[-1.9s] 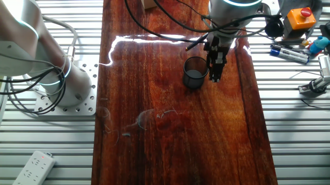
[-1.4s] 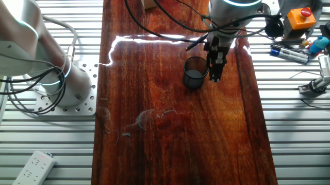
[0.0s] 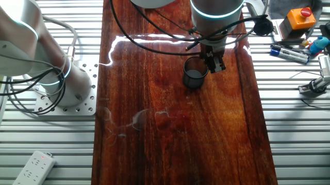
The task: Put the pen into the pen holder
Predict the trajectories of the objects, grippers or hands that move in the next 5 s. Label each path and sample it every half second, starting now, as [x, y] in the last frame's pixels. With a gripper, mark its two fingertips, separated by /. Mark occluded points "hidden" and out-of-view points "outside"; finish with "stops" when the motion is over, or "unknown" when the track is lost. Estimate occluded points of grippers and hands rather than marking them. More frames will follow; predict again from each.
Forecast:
gripper: [210, 65]/[211, 69] [211, 67]/[211, 67] [211, 67]/[211, 67] [211, 67]/[211, 67] [211, 66]/[211, 66] [211, 66]/[211, 66] [211, 66]/[211, 66] [211, 65]/[211, 65] [211, 66]/[211, 66] [218, 63]/[218, 63] [220, 58]/[220, 58]

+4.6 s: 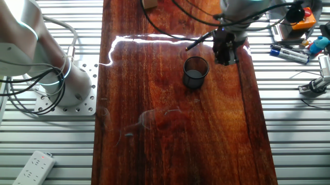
gripper: [218, 62]/[218, 62] [221, 57]/[221, 57] [224, 54]/[224, 54] [224, 55]/[224, 55] [223, 57]/[223, 57] [223, 57]/[223, 57] [222, 57]/[222, 57] [223, 57]/[223, 57] [223, 57]/[223, 57] [230, 51]/[230, 51] [229, 45]/[229, 45]

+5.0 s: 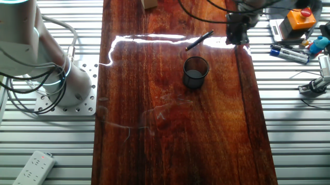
gripper: [228, 44]/[228, 44] [220, 40]/[220, 40] [213, 39]/[213, 39] [207, 40]/[207, 40] [207, 40]/[207, 40] [207, 40]/[207, 40] [207, 40]/[207, 40] [206, 40]/[206, 40] [207, 40]/[207, 40] [206, 39]/[206, 39] [202, 39]/[202, 39]

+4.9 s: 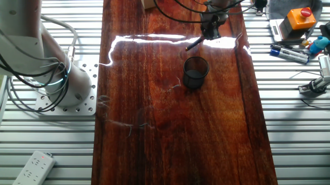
black pen: [200, 41] [200, 41] [200, 41] [199, 41] [198, 40] [197, 39] [197, 37] [197, 35] stops
gripper: [204, 39]/[204, 39] [198, 38]/[198, 38] [196, 35]/[198, 41] [195, 34]/[199, 42] [196, 36]/[198, 40] [197, 35]/[199, 39] [198, 36]/[198, 38] [198, 32]/[198, 34] [197, 33]/[198, 35] stops

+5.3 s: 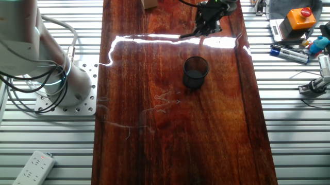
black pen: [197, 33] [195, 35] [194, 35] [194, 36] [197, 36] [202, 36] [206, 37] [209, 38] [212, 37] stops
gripper: [196, 34]/[197, 36] [193, 35]/[194, 37] [192, 37]/[193, 39] [192, 37]/[193, 39] [198, 36]/[199, 38] [205, 35]/[207, 37] [208, 36]/[210, 37] [211, 36]/[213, 38] [214, 36]/[216, 37] stops

